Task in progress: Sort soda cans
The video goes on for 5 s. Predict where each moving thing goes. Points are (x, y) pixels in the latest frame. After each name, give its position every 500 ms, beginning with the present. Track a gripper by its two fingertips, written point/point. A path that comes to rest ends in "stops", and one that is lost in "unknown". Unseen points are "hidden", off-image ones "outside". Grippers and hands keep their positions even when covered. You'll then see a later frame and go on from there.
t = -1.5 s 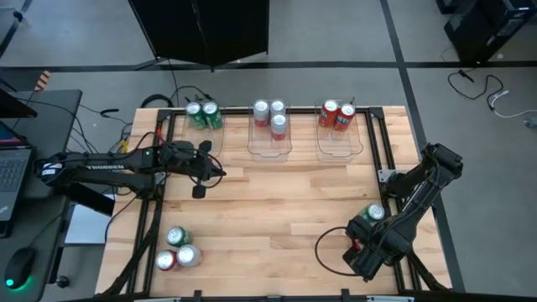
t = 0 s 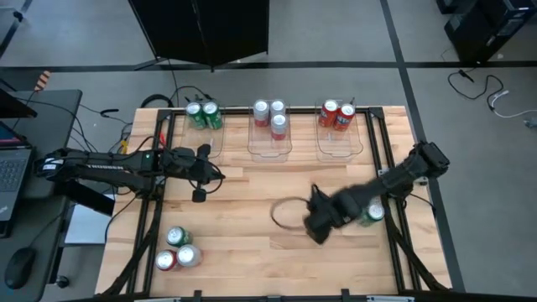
red soda can: hidden (297, 174) (332, 130) (344, 125) (349, 128) stops
robot's right gripper: (322, 226)/(332, 215) (299, 175)/(309, 165) (323, 128)/(336, 122) (339, 123)/(352, 117) (342, 125)/(354, 120) (343, 124)/(359, 117) (346, 125)/(361, 117) (339, 122)/(352, 112) (338, 152)/(339, 149) (348, 168)/(348, 168) (344, 161)/(344, 161)

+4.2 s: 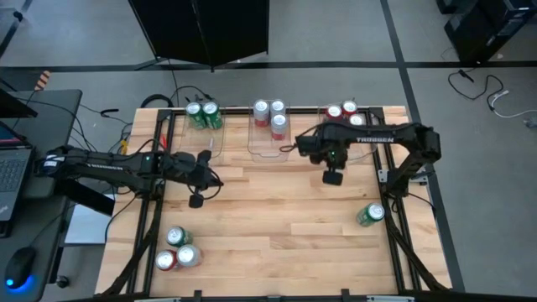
red soda can: (353, 128) (353, 128) (348, 127) (346, 128) stops
clear plastic bin: (346, 133) (345, 133) (341, 132) (337, 131) stops
robot's right gripper: (338, 166)/(338, 165) (352, 165)/(352, 165) (341, 159)/(341, 159) (330, 156)/(330, 156) (331, 175)/(331, 175) (346, 213)/(351, 207) (358, 223)/(369, 208) (366, 224)/(378, 208) (357, 227)/(368, 210) (349, 227)/(360, 210) (350, 217)/(361, 200)

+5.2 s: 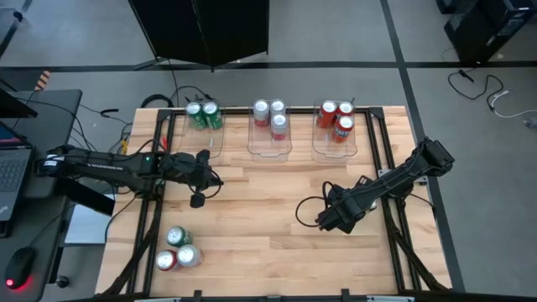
green soda can: (365, 206) (365, 205) (364, 205) (363, 204) (363, 204) (364, 205) (364, 205) (364, 205) (363, 204) (355, 199) (347, 193)
robot's right gripper: (352, 213)/(362, 196) (337, 210)/(344, 194) (343, 232)/(344, 232) (364, 222)/(364, 222) (352, 216)/(363, 209) (345, 206)/(357, 194) (361, 216)/(363, 213) (380, 229)/(380, 229) (379, 214)/(379, 214) (365, 207)/(365, 207) (357, 198)/(357, 198)

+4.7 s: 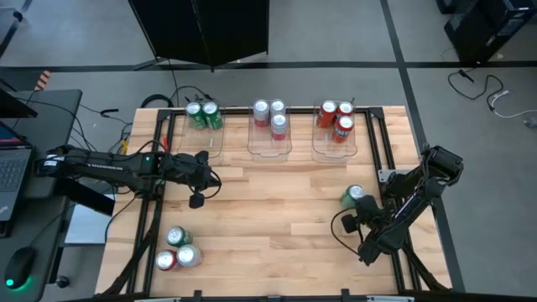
green soda can: (352, 196) (345, 191) (328, 188) (306, 188) (291, 190) (281, 192) (281, 192) (268, 187) (253, 181) (238, 175) (236, 175)
robot's left gripper: (222, 185)/(222, 185) (222, 185)/(222, 185) (222, 185)/(222, 185) (223, 185)/(223, 185) (230, 187)/(230, 187) (234, 188)/(234, 188) (233, 191)/(233, 192) (232, 189)/(232, 189) (231, 185)/(231, 185) (228, 171)/(228, 171) (226, 164)/(226, 167)
robot's right gripper: (360, 205)/(360, 205) (359, 193)/(359, 193) (337, 191)/(337, 191) (317, 185)/(317, 185) (290, 181)/(290, 181) (284, 177)/(284, 177) (294, 197)/(294, 197) (277, 192)/(277, 192) (252, 184)/(252, 184) (241, 185)/(241, 185) (249, 201)/(249, 201)

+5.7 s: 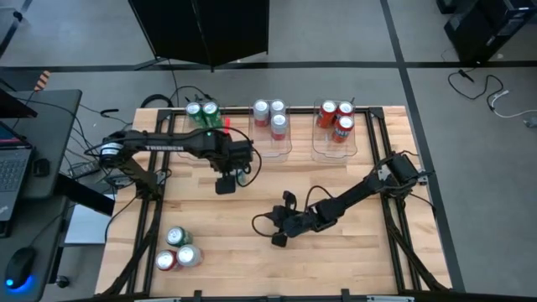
robot's left gripper: (230, 163)/(231, 179) (233, 160)/(235, 175) (234, 161)/(236, 176) (230, 162)/(231, 177) (232, 159)/(234, 173) (232, 164)/(233, 177) (231, 155)/(232, 170) (220, 174)/(220, 175) (227, 169)/(228, 183) (229, 158)/(230, 178) (235, 160)/(236, 178)
robot's right gripper: (265, 216)/(265, 216) (265, 216)/(265, 216) (265, 217)/(265, 217) (265, 217)/(265, 217) (265, 217)/(265, 217) (258, 209)/(258, 209) (251, 194)/(251, 194) stops

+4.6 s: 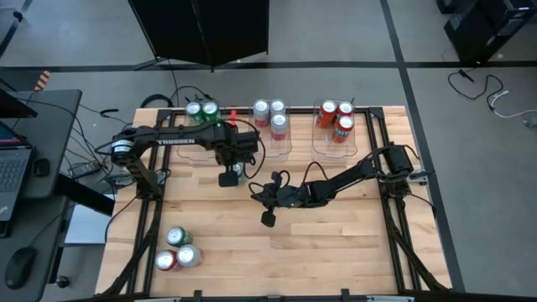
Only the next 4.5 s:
green soda can: (237, 174) (237, 174) (236, 174) (227, 163) (209, 145) (191, 134) (187, 132) stops
clear plastic bin: (202, 132) (202, 132) (202, 132) (202, 132) (201, 132) (200, 133) (197, 133) (194, 135) stops
robot's left gripper: (230, 158)/(231, 177) (235, 161)/(237, 179) (236, 164)/(235, 182) (231, 160)/(232, 174) (201, 132)/(212, 143) (185, 122)/(198, 130) (181, 123)/(193, 129) (180, 123)/(192, 129) (179, 120)/(195, 130) (177, 113)/(193, 123)

